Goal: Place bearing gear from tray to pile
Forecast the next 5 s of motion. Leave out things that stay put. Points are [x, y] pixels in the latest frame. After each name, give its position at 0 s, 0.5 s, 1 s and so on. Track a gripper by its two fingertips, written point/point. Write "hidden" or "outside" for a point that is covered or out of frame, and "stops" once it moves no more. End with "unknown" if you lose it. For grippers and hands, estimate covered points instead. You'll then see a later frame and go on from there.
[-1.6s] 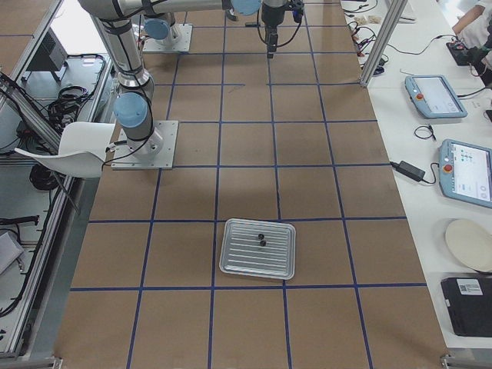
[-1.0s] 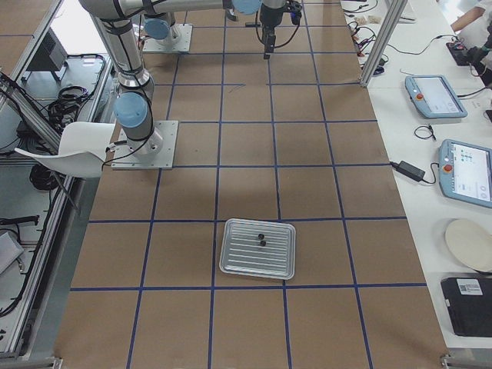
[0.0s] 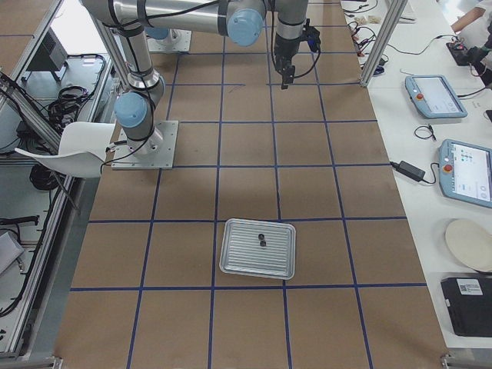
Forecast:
small black bearing gear: [261, 236] [261, 236] [261, 236] [261, 236] [261, 236] [261, 236] [261, 236] [261, 236] [260, 236] [259, 235] [261, 225]
robot's right gripper: [278, 72]/[284, 89] [277, 119]/[289, 138] [265, 179]/[285, 196] [260, 218]/[283, 229] [253, 228]/[276, 235] [249, 230]/[270, 237] [248, 230]/[267, 237] [250, 232]/[266, 237] [252, 234]/[264, 238] [255, 235]/[261, 237] [257, 226]/[263, 228]

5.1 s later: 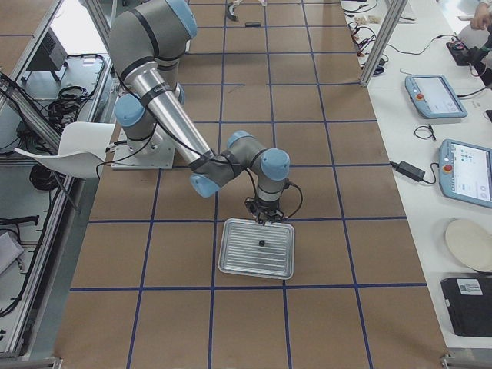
small black bearing gear: [261, 222] [275, 192] [276, 147] [271, 93] [263, 78] [254, 76] [248, 75] stops
robot's left gripper: outside/[264, 0] outside/[263, 0] outside/[263, 0] outside outside outside/[262, 3] [257, 1]/[258, 11] [252, 22]/[253, 32] [253, 43]/[252, 54] [254, 59]/[252, 70] [254, 67]/[251, 78]
robot's right gripper: [259, 222]/[264, 224] [279, 170]/[284, 174] [285, 118]/[288, 121] [269, 78]/[270, 81] [251, 67]/[251, 70] [248, 67]/[248, 72] [263, 68]/[263, 81] [279, 89]/[280, 104] [280, 138]/[280, 157] [268, 187]/[268, 209] [263, 219]/[263, 242]

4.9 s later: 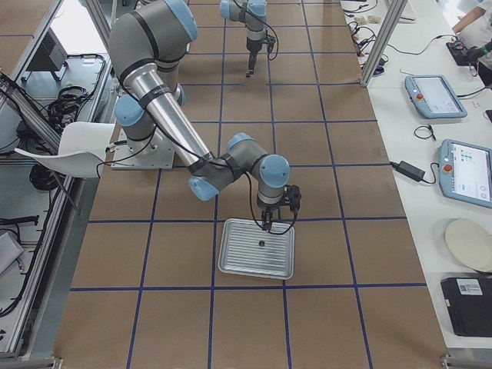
small black bearing gear: [261, 243] [262, 245] [263, 246] [264, 248] [272, 223] [281, 198] [286, 165] [281, 112] [272, 88] [260, 81] [256, 78]
robot's left gripper: [254, 67]/[252, 77] [252, 70]/[250, 79] [250, 72]/[248, 79] [251, 72]/[250, 75] [264, 50]/[264, 52] [271, 15]/[271, 17] [261, 4]/[261, 7] [253, 14]/[253, 16] [250, 14]/[250, 16] [250, 14]/[249, 17] [254, 7]/[253, 15]
robot's right gripper: [264, 216]/[263, 239] [263, 228]/[263, 249] [262, 234]/[263, 248] [263, 238]/[263, 245] [263, 239]/[263, 245] [273, 221]/[273, 226] [288, 157]/[289, 162] [281, 97]/[283, 100] [261, 71]/[261, 74] [255, 74]/[256, 77] [263, 67]/[266, 77]

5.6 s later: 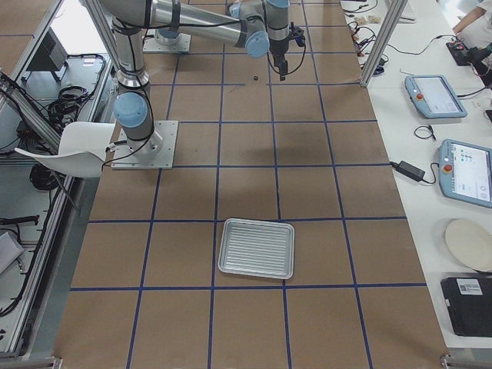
robot's left gripper: [270, 9]/[269, 19] [271, 34]/[270, 45] [264, 56]/[261, 67] [259, 66]/[255, 77] [257, 71]/[254, 79] [256, 74]/[254, 80] [256, 76]/[255, 79] [263, 64]/[262, 67] [274, 26]/[274, 28] [263, 6]/[263, 8] [256, 8]/[256, 10]
robot's right gripper: [276, 64]/[281, 78] [262, 44]/[265, 58] [260, 43]/[261, 57] [260, 43]/[262, 58] [261, 45]/[264, 60] [263, 44]/[265, 60] [271, 43]/[275, 58] [285, 40]/[288, 55] [281, 43]/[284, 59] [277, 45]/[280, 60] [275, 45]/[278, 60]

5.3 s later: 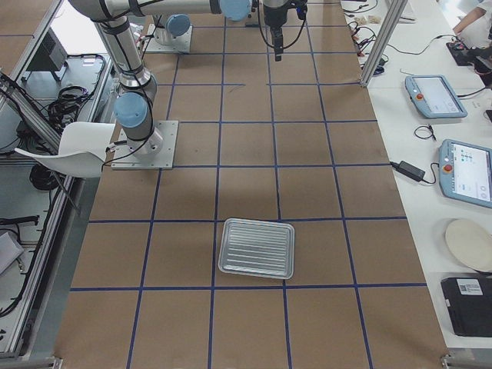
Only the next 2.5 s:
robot's left gripper: [252, 9]/[252, 11] [250, 9]/[250, 11] [249, 8]/[249, 12] [252, 1]/[252, 9] outside/[267, 3] outside/[267, 5]

